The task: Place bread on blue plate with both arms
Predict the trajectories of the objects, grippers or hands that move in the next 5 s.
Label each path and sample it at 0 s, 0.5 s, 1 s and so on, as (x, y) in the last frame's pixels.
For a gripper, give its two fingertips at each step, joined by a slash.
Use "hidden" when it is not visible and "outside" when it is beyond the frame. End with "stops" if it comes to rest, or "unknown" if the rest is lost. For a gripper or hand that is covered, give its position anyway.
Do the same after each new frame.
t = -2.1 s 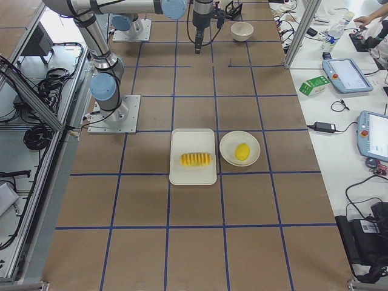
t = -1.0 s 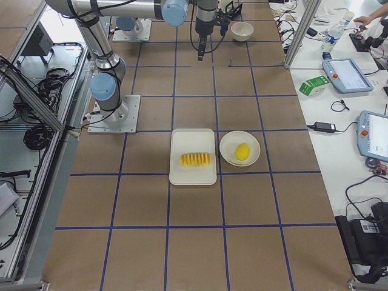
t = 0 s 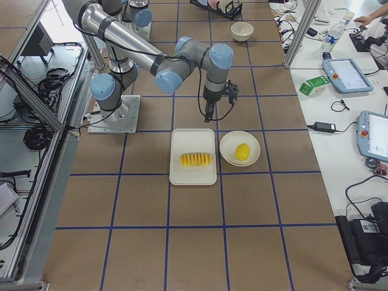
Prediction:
ridged yellow bread: (196, 159) (196, 159) (196, 159) (195, 158) (194, 156) (194, 148) (198, 126) (200, 106) (200, 91) (199, 81) (198, 70)
robot's left gripper: outside outside outside outside outside outside outside outside outside (201, 9)/(201, 9) (202, 37)/(202, 37)
robot's right gripper: (209, 106)/(207, 121) (211, 138)/(210, 154) (207, 148)/(206, 165) (201, 152)/(199, 168) (198, 156)/(197, 165) (198, 150)/(197, 153) (201, 126)/(201, 128) (204, 106)/(204, 107) (203, 84)/(203, 86) (201, 71)/(201, 72) (200, 68)/(200, 70)

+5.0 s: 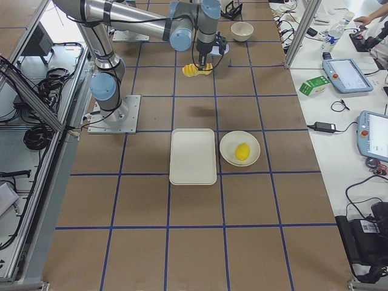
ridged yellow bread: (198, 70) (198, 66) (200, 63) (204, 58) (207, 57) (207, 59) (207, 61) stops
blue plate: (214, 46) (213, 57) (211, 65) stops
robot's left gripper: (202, 37)/(202, 37) (203, 52)/(203, 52) (202, 50)/(205, 51) (206, 22)/(213, 27) outside/(207, 3) outside stops
robot's right gripper: (200, 68)/(200, 70) (200, 67)/(200, 68) (202, 63)/(202, 64) (206, 60)/(206, 61) (210, 55)/(210, 56) (210, 57)/(210, 58) (209, 60)/(209, 61) (210, 59)/(210, 64) (212, 54)/(212, 64) (215, 50)/(215, 60) (208, 43)/(209, 55)

